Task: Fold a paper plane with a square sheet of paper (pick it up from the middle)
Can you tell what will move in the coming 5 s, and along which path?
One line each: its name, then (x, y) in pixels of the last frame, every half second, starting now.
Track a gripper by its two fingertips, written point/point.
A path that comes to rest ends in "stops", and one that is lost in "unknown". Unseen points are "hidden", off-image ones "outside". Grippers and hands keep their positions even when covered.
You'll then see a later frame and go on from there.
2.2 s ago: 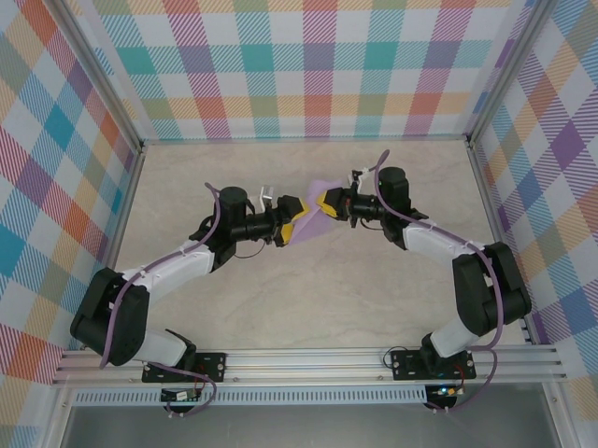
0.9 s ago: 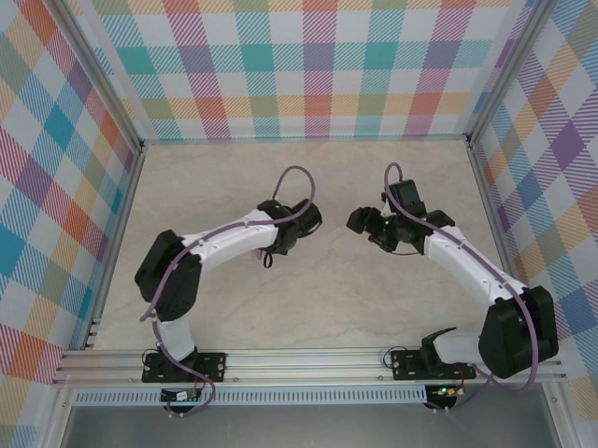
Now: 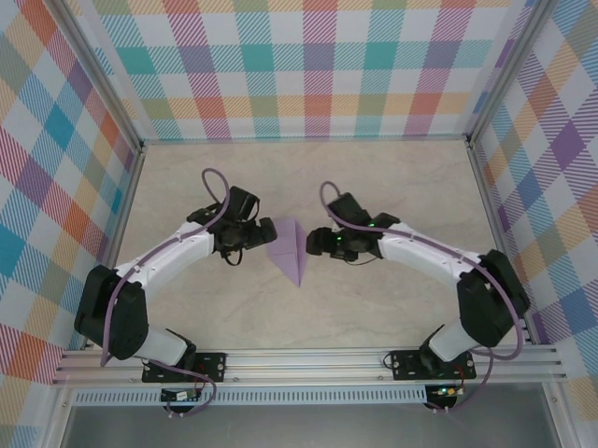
purple folded paper: (288, 248) (288, 248) (293, 250) (298, 252) (303, 254) (308, 256) (309, 255) (311, 256) (305, 256) (300, 254) (300, 255)
robot's left gripper: (238, 245)/(269, 235) (222, 258)/(250, 241) (237, 260)/(263, 242) (260, 260)/(278, 244) (275, 260)/(287, 248) (284, 265)/(293, 256) (297, 257)/(300, 254) (296, 258)/(297, 257) stops
robot's right gripper: (311, 248)/(331, 252) (278, 262)/(290, 259) (289, 264)/(300, 262) (301, 263)/(312, 264) (302, 256)/(310, 257) (309, 257)/(316, 259) (309, 257)/(316, 259) (306, 252)/(321, 253) (311, 277)/(330, 267) (298, 279)/(311, 264) (297, 278)/(306, 263)

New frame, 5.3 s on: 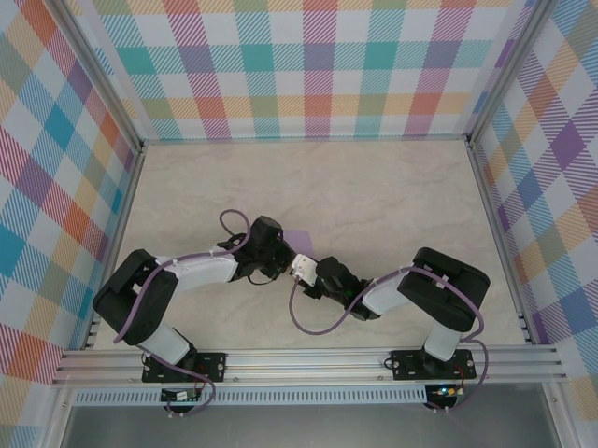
robot's left gripper: (294, 260)/(295, 259) (279, 254)/(287, 243) (271, 255)/(282, 239) (284, 259)/(292, 249) (298, 257)/(304, 249) (302, 258)/(307, 250) (304, 259)/(309, 252) (306, 257)/(311, 250) stops
robot's right gripper: (297, 272)/(302, 264) (302, 265)/(302, 264) (307, 262)/(307, 262) (309, 260)/(309, 260) (310, 260)/(311, 260) (311, 260)/(311, 260) (311, 262)/(312, 262) (310, 265)/(316, 265) (312, 270)/(318, 267) (313, 265)/(314, 265) (310, 267)/(310, 267)

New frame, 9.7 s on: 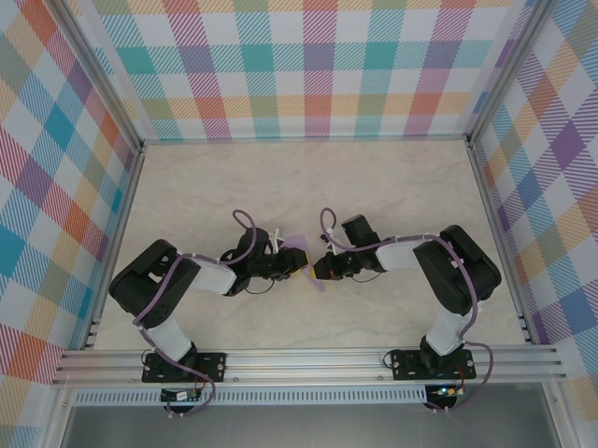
robot's right gripper: (312, 275)/(312, 275) (313, 278)/(313, 278) (313, 277)/(313, 277) (313, 278)/(316, 278) (315, 280)/(318, 281) (316, 282)/(318, 282) (319, 285)/(322, 285) (320, 285)/(323, 285) (315, 276)/(317, 276) (311, 279)/(311, 278) (313, 281)/(313, 281)

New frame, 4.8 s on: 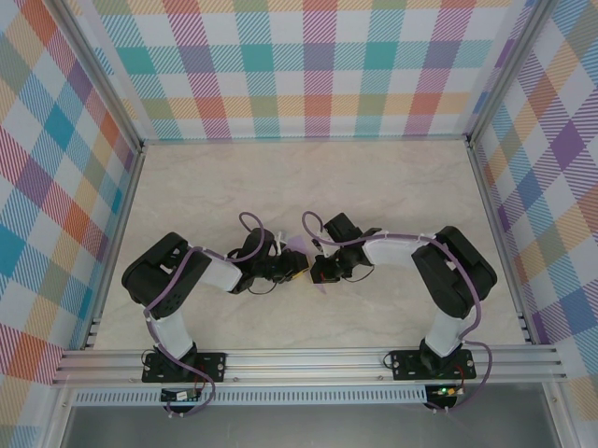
robot's left gripper: (307, 268)/(311, 265) (306, 268)/(309, 266) (305, 268)/(307, 266) (305, 268)/(307, 267) (306, 268)/(307, 268) (306, 268)/(307, 268) (306, 268)/(307, 268) (307, 268)/(307, 267) (306, 266)/(309, 265) (297, 249)/(302, 248) (289, 242)/(296, 241)
robot's right gripper: (313, 281)/(313, 281) (313, 283)/(314, 283) (317, 290)/(317, 290) (318, 291)/(318, 291) (321, 292)/(321, 292) (323, 299)/(323, 299) (325, 303)/(325, 303) (319, 287)/(319, 287) stops

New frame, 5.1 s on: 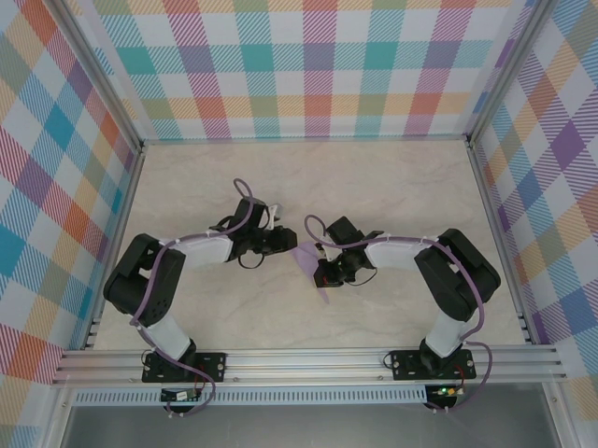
robot's left gripper: (292, 243)/(297, 242) (294, 253)/(298, 252) (303, 254)/(306, 253) (302, 254)/(306, 254) (299, 253)/(302, 253) (275, 235)/(278, 234) (296, 246)/(298, 245) (295, 254)/(296, 253) stops
robot's right gripper: (316, 286)/(316, 286) (316, 286)/(316, 286) (316, 286)/(316, 286) (316, 286)/(316, 286) (316, 286)/(316, 286) (316, 286)/(316, 286) (308, 279)/(308, 279) (305, 273)/(305, 273) (300, 270)/(300, 270) (314, 294)/(314, 294) (315, 285)/(315, 285)

